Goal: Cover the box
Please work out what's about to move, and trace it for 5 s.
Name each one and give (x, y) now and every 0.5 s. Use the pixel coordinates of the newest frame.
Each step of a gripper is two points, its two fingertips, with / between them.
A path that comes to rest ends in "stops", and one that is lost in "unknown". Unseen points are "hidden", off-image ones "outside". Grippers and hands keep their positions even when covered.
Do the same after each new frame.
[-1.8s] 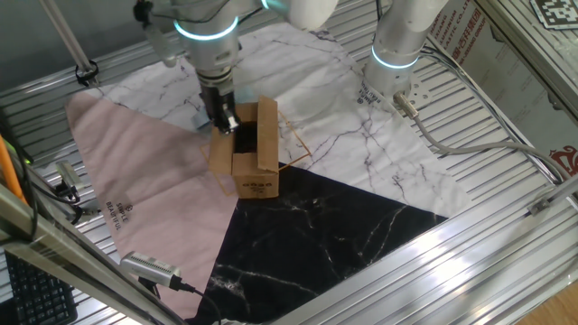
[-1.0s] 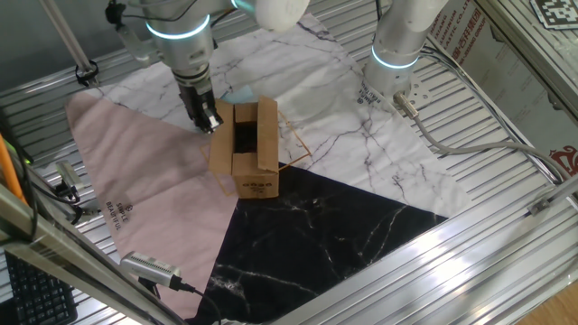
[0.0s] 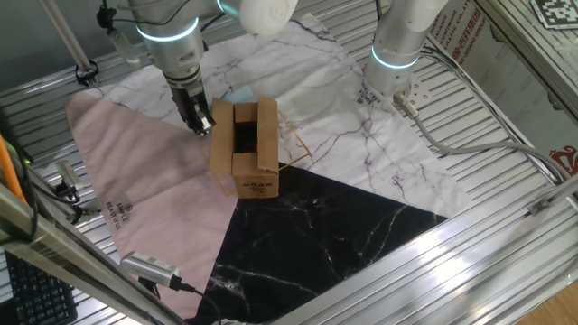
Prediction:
gripper: (201, 137)/(201, 137) (203, 135)/(203, 135) (208, 131)/(208, 131) (210, 131)/(210, 131) (215, 128)/(215, 128) (222, 130)/(222, 130) (228, 129)/(228, 129) (236, 130)/(236, 130) (243, 132)/(243, 132) (247, 138)/(247, 138) (247, 140)/(247, 140)

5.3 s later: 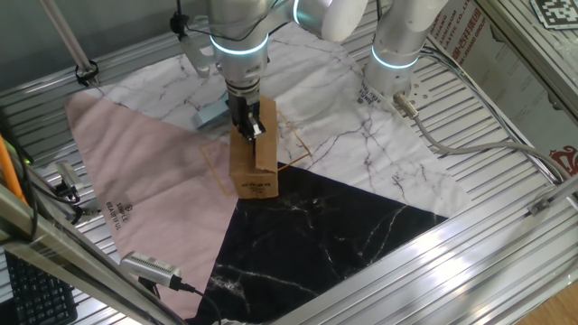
gripper: (246, 140)/(246, 140) (243, 143)/(243, 143) (239, 143)/(239, 143) (248, 142)/(248, 142) (257, 141)/(257, 141) (264, 139)/(264, 139) (266, 136)/(266, 136) (266, 136)/(265, 136) (270, 136)/(262, 135) (277, 135)/(246, 132) (276, 133)/(236, 129)

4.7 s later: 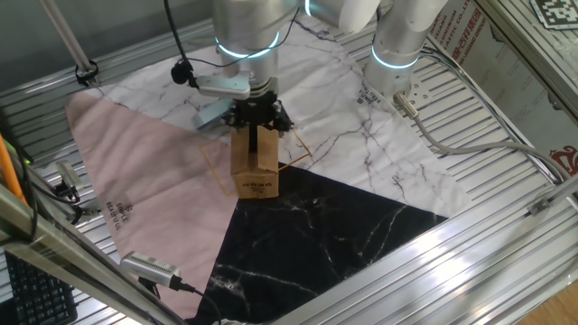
gripper: (277, 134)/(239, 131) (272, 134)/(238, 131) (267, 132)/(235, 129) (267, 131)/(235, 128) (265, 132)/(241, 129) (266, 134)/(243, 132) (267, 135)/(243, 133) (267, 139)/(245, 136) stops

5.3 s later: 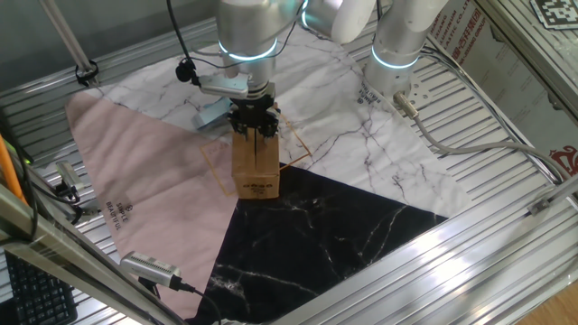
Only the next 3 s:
gripper: (264, 141)/(248, 139) (261, 137)/(245, 135) (257, 131)/(241, 129) (252, 130)/(237, 126) (248, 133)/(236, 125) stops

